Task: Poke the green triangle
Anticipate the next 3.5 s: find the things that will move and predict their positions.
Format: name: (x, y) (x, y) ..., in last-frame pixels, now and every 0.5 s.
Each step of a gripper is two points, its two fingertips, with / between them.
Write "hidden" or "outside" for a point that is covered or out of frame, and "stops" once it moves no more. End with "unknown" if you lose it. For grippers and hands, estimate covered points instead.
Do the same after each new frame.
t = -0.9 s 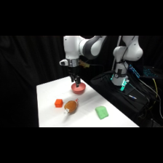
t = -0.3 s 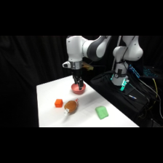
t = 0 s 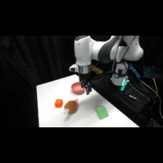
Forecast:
gripper: (82, 87)/(87, 94) (92, 91)/(99, 98) (101, 100)/(101, 100) (103, 106)/(103, 106) (100, 110)/(100, 110) (100, 111)/(100, 111) (100, 107)/(100, 107) (97, 95)/(103, 100)

